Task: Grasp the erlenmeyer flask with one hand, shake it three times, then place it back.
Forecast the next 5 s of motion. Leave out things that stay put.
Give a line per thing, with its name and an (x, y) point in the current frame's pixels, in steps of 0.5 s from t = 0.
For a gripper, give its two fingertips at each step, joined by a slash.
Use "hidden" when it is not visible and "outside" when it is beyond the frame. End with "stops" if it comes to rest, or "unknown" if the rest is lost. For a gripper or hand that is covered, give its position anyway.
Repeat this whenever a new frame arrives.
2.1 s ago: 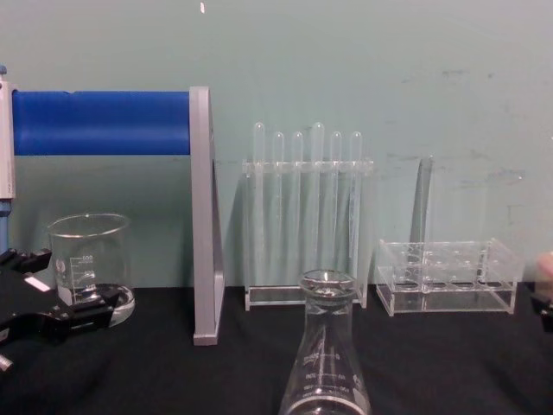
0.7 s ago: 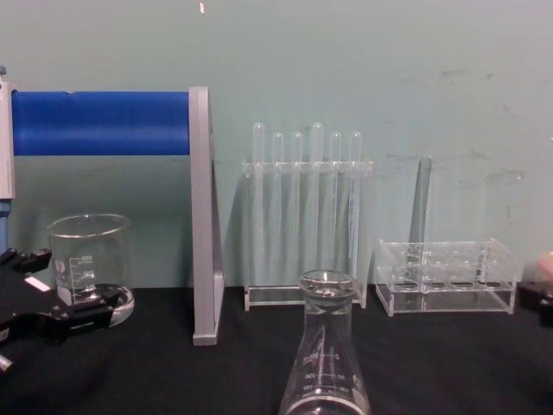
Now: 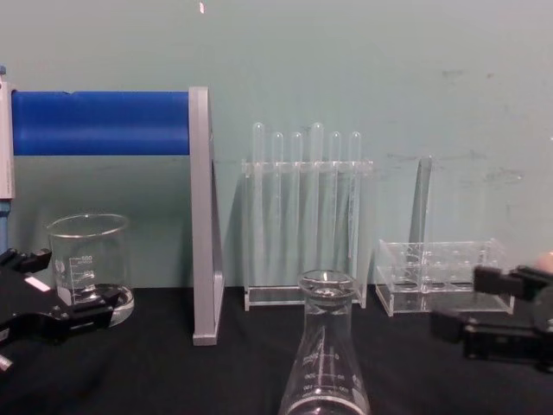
glass erlenmeyer flask: (327, 379) (327, 379) (327, 379) (327, 379) (327, 379) (327, 379) (327, 378) (327, 378) (333, 365) (379, 304) (447, 235)
robot's right gripper: (437, 316)/(480, 274) (378, 336)/(418, 293) (329, 335)/(370, 292) (298, 328)/(341, 287) (291, 325)/(335, 285) (291, 326)/(336, 286) (295, 320)/(330, 289) (303, 313)/(324, 295) (305, 313)/(325, 295) (343, 219)/(368, 207) (439, 159)/(471, 152)

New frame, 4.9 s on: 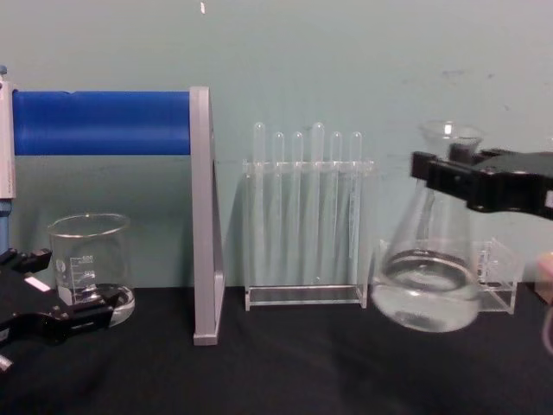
glass erlenmeyer flask: (435, 235) (449, 238) (383, 245) (283, 255) (434, 234) (537, 236) (411, 241) (317, 252) (451, 239) (397, 248) (343, 257)
robot's right gripper: (423, 160)/(454, 153) (465, 163)/(499, 158) (356, 170)/(387, 161) (263, 177)/(295, 167) (411, 162)/(447, 154) (524, 163)/outside (395, 171)/(430, 162) (294, 180)/(327, 169) (434, 167)/(469, 159) (525, 167)/outside (379, 177)/(411, 169)

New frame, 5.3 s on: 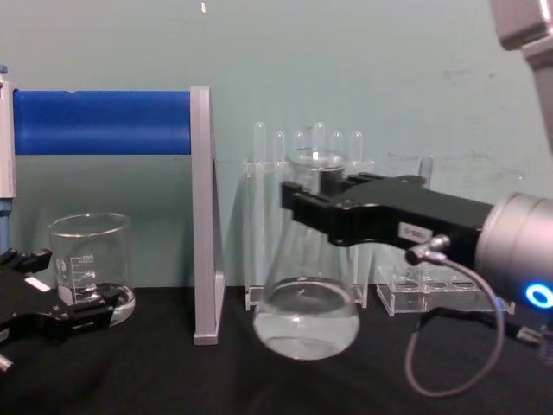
glass erlenmeyer flask: (310, 263) (380, 250) (504, 251) (466, 260) (385, 273) (354, 282) (350, 300) (344, 328) (343, 354) (345, 369) (346, 374)
robot's right gripper: (290, 188)/(322, 178) (341, 177)/(372, 169) (505, 179)/(541, 173) (485, 186)/(521, 179) (344, 205)/(375, 194) (333, 207)/(364, 197) (334, 227)/(362, 216) (323, 258)/(349, 245) (320, 285)/(344, 269) (320, 302)/(343, 284) (324, 307)/(347, 290)

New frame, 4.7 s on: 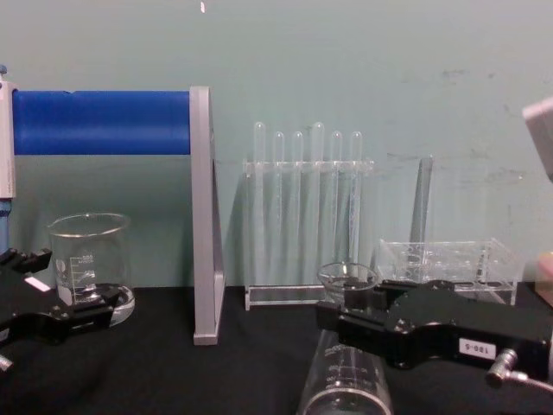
robot's right gripper: (322, 306)/(345, 288) (324, 310)/(347, 293) (323, 311)/(345, 294) (323, 311)/(346, 295) (316, 318)/(351, 291) (309, 324)/(360, 286) (323, 333)/(373, 294) (405, 352)/(456, 312) (502, 262)/outside (506, 301)/outside (498, 320)/outside

